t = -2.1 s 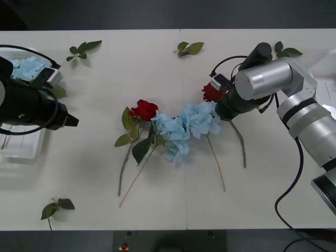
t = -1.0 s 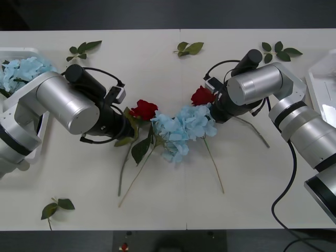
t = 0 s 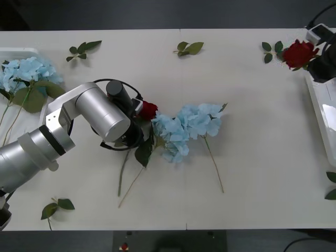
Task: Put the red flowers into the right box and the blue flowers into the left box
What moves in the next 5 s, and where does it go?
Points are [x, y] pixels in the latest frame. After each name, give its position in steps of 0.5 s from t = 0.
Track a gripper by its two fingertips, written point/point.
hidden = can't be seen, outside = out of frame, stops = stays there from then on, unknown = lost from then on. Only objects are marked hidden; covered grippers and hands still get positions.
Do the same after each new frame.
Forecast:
red rose with leaves: [135, 140] [135, 140] [135, 141] [135, 140] [134, 137] [133, 117] [124, 83] [151, 71] [165, 56] [174, 47] [174, 47]
robot's left gripper: [141, 142]/[118, 131] [141, 142]/[118, 130] [142, 145]/[119, 133] [140, 145]/[118, 134] [131, 140]/[128, 139] [129, 116]/[129, 116] [122, 90]/[121, 90] [155, 83]/[155, 83] [170, 60]/[170, 60] [179, 51]/[179, 51] [179, 51]/[178, 51]
robot's right gripper: [316, 73]/[316, 73] outside outside outside outside outside [318, 85]/outside [286, 92]/[299, 94] [279, 101]/[280, 99] [253, 112]/[246, 109] [216, 112]/[211, 103]

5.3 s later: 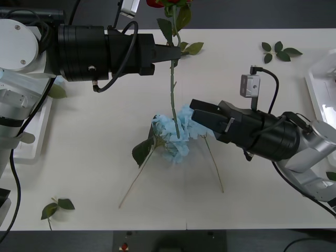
red rose with leaves: [174, 47] [174, 47] [173, 47] [173, 47] [177, 46] [184, 40] [210, 37] [284, 41] hidden hidden hidden
robot's left gripper: [179, 51]/[178, 51] [178, 51]/[178, 51] [178, 51]/[178, 51] [178, 51]/[178, 51] [182, 52]/[175, 51] [187, 54]/[172, 51] [165, 72]/[151, 67] [140, 101]/[119, 93] [117, 130]/[90, 125] [126, 152]/[97, 144] [139, 151]/[111, 141]
robot's right gripper: [191, 112]/[189, 103] [152, 116]/[156, 107] [148, 112]/[152, 108] [151, 109]/[151, 108] [151, 108]/[151, 108] [155, 102]/[156, 102] [196, 101]/[197, 101] [281, 91]/[282, 91] outside outside outside

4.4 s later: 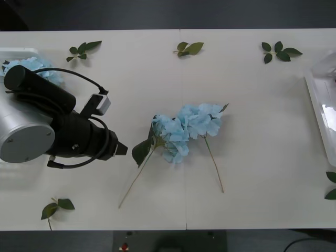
blue hydrangea: [157, 152] [157, 152] [157, 152] [155, 152] [154, 152] [152, 152] [130, 121] [107, 90] [63, 67] [12, 65] [1, 82]
robot's left gripper: [123, 150]/[94, 143] [138, 151]/[110, 141] [147, 152]/[121, 141] [153, 159]/[128, 146] [154, 168]/[131, 154] [146, 162]/[135, 156] [136, 147]/[136, 147] [103, 108]/[103, 107] [55, 82]/[55, 82] outside outside
robot's right gripper: outside outside outside outside outside [302, 114]/[322, 114] [269, 126]/[293, 121] [231, 141]/[255, 132] [203, 137]/[227, 131] [198, 146]/[220, 138] [193, 147]/[213, 141]

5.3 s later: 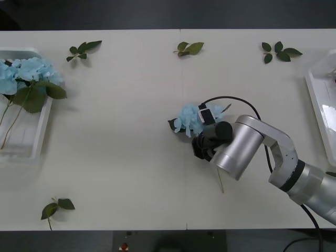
blue hydrangea: [202, 138] [200, 138] [197, 119] [193, 87] [184, 60] [170, 45] [166, 38] [166, 38] [166, 38] [166, 38] [158, 35]
robot's left gripper: outside outside outside [11, 89]/outside [51, 84]/[41, 80] [83, 91]/[83, 88] [125, 100]/[122, 97] [151, 102]/[148, 98] [166, 105]/[164, 102] [167, 105]/[167, 104] [168, 104]/[167, 104]
robot's right gripper: [198, 146]/[212, 141] [202, 144]/[202, 144] [207, 127]/[207, 127] [196, 90]/[197, 91] [174, 72]/[175, 72] [157, 63]/[158, 63] [154, 52]/[154, 52] [154, 52]/[154, 52] [154, 52]/[154, 52] [154, 51]/[154, 51] [151, 50]/[157, 50]

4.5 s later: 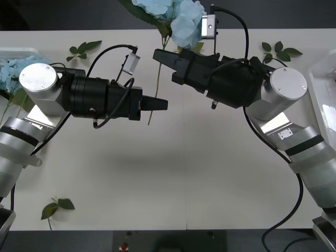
blue hydrangea: [166, 38] [158, 35] [150, 31] [95, 27] [50, 31] [19, 49] [0, 70] [0, 84] stops
robot's left gripper: [167, 105]/[167, 104] [168, 104]/[167, 104] [152, 94]/[151, 94] [93, 82]/[93, 82] [27, 89]/[27, 89] outside outside outside outside [30, 106]/[10, 84] [72, 129]/[77, 94]
robot's right gripper: [154, 51]/[154, 51] [151, 50]/[157, 50] [148, 50]/[160, 49] [172, 62]/[181, 57] [194, 90]/[197, 77] [205, 85]/[205, 72] [219, 89]/[215, 76] [223, 91]/[218, 78] stops

